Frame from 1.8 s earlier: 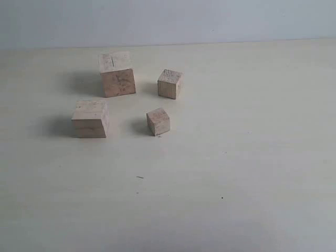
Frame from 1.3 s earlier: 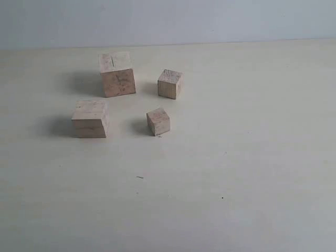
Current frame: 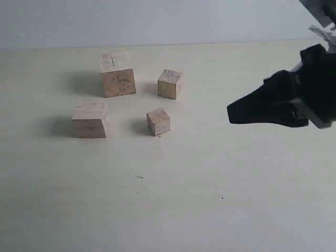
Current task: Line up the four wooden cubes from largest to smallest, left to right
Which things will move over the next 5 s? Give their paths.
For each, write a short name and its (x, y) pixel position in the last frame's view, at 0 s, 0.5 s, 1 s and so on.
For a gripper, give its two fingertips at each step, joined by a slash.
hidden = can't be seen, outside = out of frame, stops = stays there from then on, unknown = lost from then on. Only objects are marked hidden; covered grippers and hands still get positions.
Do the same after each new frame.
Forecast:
largest wooden cube: (117, 75) (117, 75) (117, 75) (117, 75) (117, 75) (117, 75) (119, 76) (33, 103) (70, 125) (87, 120) (97, 118)
second-largest wooden cube: (90, 119) (90, 119) (90, 119) (90, 119) (90, 119) (90, 119) (90, 119) (90, 119) (110, 114) (125, 112) (134, 110)
robot's right gripper: (229, 116)/(229, 116) (170, 75)/(170, 75) (109, 74)/(118, 73) (78, 69)/(122, 55) (89, 58)/(131, 50) (93, 68)/(132, 59) (103, 77)/(136, 68) (2, 96)/(33, 69) (50, 131)/(65, 98) (81, 132)/(90, 99) (79, 132)/(89, 100)

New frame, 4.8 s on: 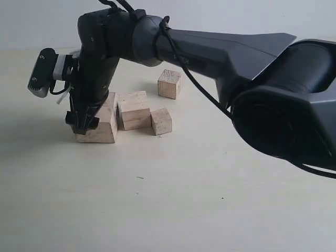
second-largest wooden cube: (134, 110) (134, 110) (134, 110) (134, 110) (134, 110) (135, 110) (135, 110) (136, 110) (131, 121) (132, 123) (129, 123)
robot's right gripper: (78, 131)/(87, 98) (78, 133)/(88, 101) (67, 118)/(80, 75) (103, 89)/(113, 45) (137, 111)/(138, 72) (130, 117)/(131, 79) (137, 125)/(139, 91) (140, 116)/(138, 92) (132, 126)/(133, 102) (135, 131)/(137, 108) (130, 132)/(133, 110)

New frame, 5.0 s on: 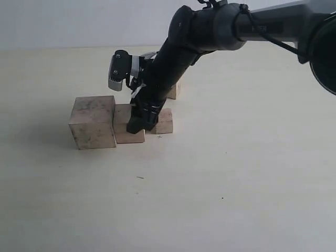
smallest wooden cube: (163, 121) (163, 121) (163, 121) (163, 121) (163, 121) (169, 135) (172, 144) stops
robot's right gripper: (130, 132)/(133, 110) (130, 134)/(132, 111) (126, 135)/(133, 103) (152, 80)/(170, 52) (154, 98)/(170, 82) (170, 123)/(185, 106) (175, 102)/(190, 83) (170, 61)/(185, 42) (175, 90)/(186, 69) (168, 90)/(182, 65) (166, 92)/(179, 68)

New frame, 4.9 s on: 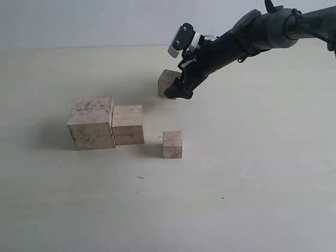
second-largest wooden cube: (128, 124) (128, 124) (128, 124) (128, 124) (125, 125) (124, 124) (124, 123) (123, 124) (122, 125) stops
third-largest striped wooden cube: (170, 84) (167, 87) (164, 103) (161, 122) (152, 127) (152, 125) (154, 123) (151, 124) (149, 125) stops
robot's right gripper: (167, 94)/(180, 69) (166, 94)/(173, 80) (165, 111)/(165, 95) (164, 133)/(163, 116) (156, 137)/(154, 119) (155, 134)/(156, 117) (157, 133)/(157, 115) (152, 136)/(153, 118) (151, 138)/(151, 120) (151, 136)/(152, 118) (152, 138)/(153, 118)

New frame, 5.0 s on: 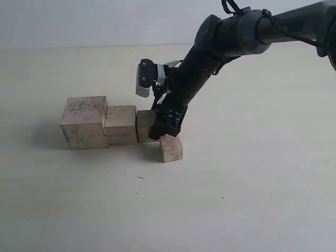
smallest wooden cube: (171, 148) (173, 152) (173, 152) (173, 152) (173, 152) (173, 152) (205, 125) (209, 112) (192, 119) (175, 124) (173, 125)
robot's right gripper: (152, 138)/(153, 118) (150, 127)/(154, 101) (169, 127)/(185, 119) (169, 139)/(182, 134) (157, 152)/(191, 139) (160, 161)/(188, 150) (198, 143)/(215, 129) (228, 114)/(234, 99) (193, 128)/(191, 111) (181, 134)/(179, 117) (181, 134)/(179, 117)

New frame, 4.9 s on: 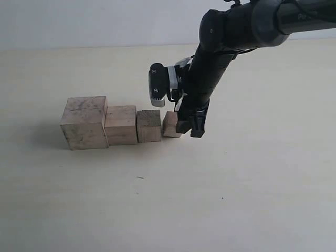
robot's right gripper: (181, 134)/(179, 117) (182, 143)/(179, 120) (182, 128)/(185, 104) (184, 145)/(197, 126) (172, 139)/(187, 124) (172, 139)/(187, 125) (187, 129)/(201, 111) (189, 130)/(202, 112) (182, 129)/(196, 112) (181, 130)/(195, 113) (199, 118)/(215, 100)

